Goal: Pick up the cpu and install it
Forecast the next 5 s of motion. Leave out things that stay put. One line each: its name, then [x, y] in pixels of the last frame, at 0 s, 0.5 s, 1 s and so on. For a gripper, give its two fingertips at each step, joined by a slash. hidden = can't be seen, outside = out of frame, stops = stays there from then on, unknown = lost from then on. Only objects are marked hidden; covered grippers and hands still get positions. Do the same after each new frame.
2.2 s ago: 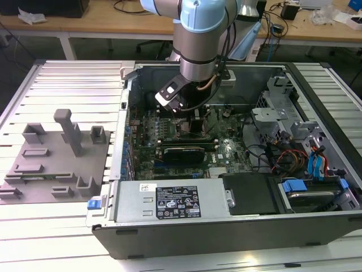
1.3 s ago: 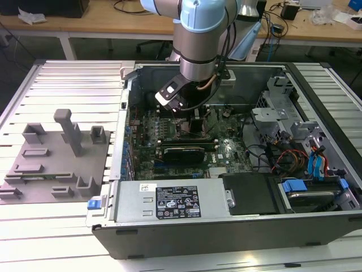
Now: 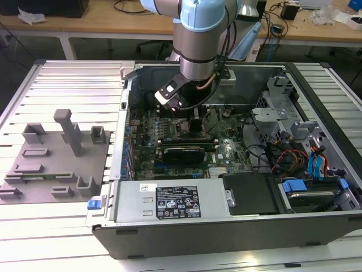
gripper: [192, 135]/[191, 122] [192, 135]/[191, 122] [192, 135]/[191, 122] [192, 136]/[190, 121] [192, 136]/[190, 120] [192, 136]/[190, 120] [192, 134]/[191, 119] [193, 133]/[191, 117] [192, 131]/[191, 119] [192, 129]/[191, 122] [192, 125]/[192, 125]

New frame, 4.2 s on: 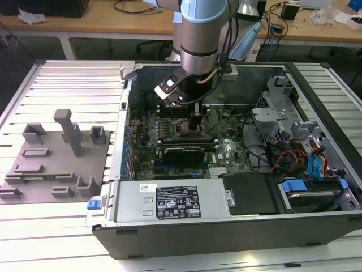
gripper: [192, 130]/[191, 121] [192, 127]/[191, 124] [192, 125]/[192, 125] [192, 125]/[192, 125] [192, 121]/[192, 121] [193, 115]/[193, 115] [193, 115]/[193, 115] [193, 115]/[193, 115] [193, 114]/[193, 114] [194, 112]/[194, 112] [194, 110]/[194, 110]

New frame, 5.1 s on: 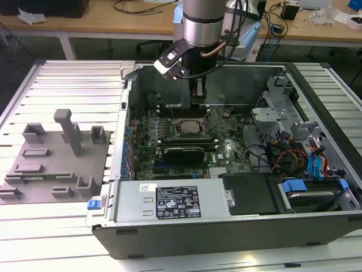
gripper: [194, 110]/[194, 110] [194, 108]/[194, 107] [194, 106]/[194, 106] [194, 106]/[194, 106] [198, 106]/[198, 106] [203, 106]/[203, 106] [211, 106]/[211, 106] [219, 106]/[219, 106] [226, 106]/[226, 106] [227, 108]/[227, 108] [227, 113]/[227, 112]

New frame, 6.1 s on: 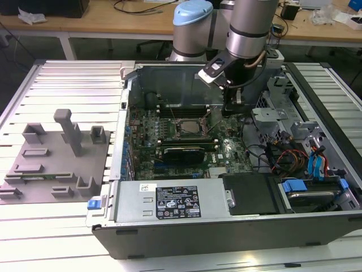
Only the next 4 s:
metal CPU socket load plate: [212, 120] [211, 119] [209, 119] [208, 118] [207, 118] [204, 117] [195, 125] [191, 128] [191, 128]
gripper: [225, 116]/[225, 115] [224, 116]/[224, 116] [222, 116]/[222, 116] [219, 116]/[218, 116] [215, 116]/[215, 115] [210, 116]/[210, 115] [207, 116]/[207, 115] stops

